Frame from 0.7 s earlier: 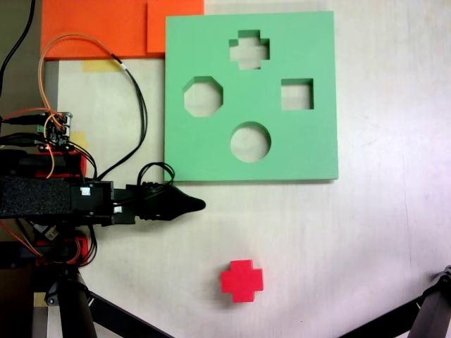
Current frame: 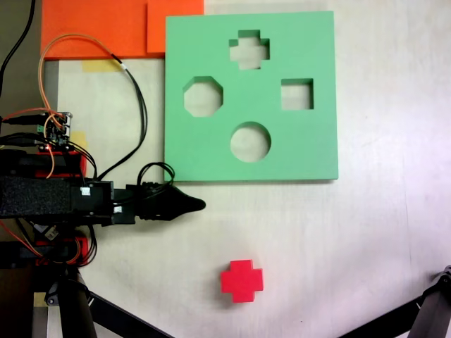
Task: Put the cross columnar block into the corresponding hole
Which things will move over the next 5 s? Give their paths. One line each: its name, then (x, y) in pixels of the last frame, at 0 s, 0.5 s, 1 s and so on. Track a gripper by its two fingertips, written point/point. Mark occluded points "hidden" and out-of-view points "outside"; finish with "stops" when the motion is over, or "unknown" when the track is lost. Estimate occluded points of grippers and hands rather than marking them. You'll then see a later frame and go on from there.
red cross-shaped block: (242, 281) (242, 281) (242, 281) (242, 281) (242, 281) (242, 280) (244, 273) (242, 216) (234, 127) (235, 82) (250, 49)
gripper: (209, 203)/(191, 201) (196, 250)/(189, 224) (193, 258)/(183, 223) (231, 312)/(216, 242) (245, 316)/(231, 250) (247, 311)/(236, 260) (245, 305)/(236, 262) (253, 248)/(242, 206) (233, 134)/(218, 97) (250, 96)/(232, 61) (264, 64)/(243, 31)

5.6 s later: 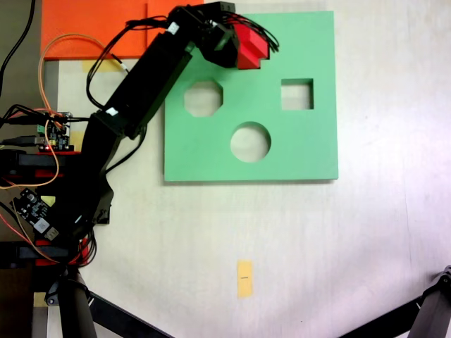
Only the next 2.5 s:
gripper: (258, 61)/(238, 29) (269, 62)/(249, 30) (284, 70)/(252, 17) (255, 91)/(215, 72) (243, 215)/(216, 193) (211, 203)/(195, 198)

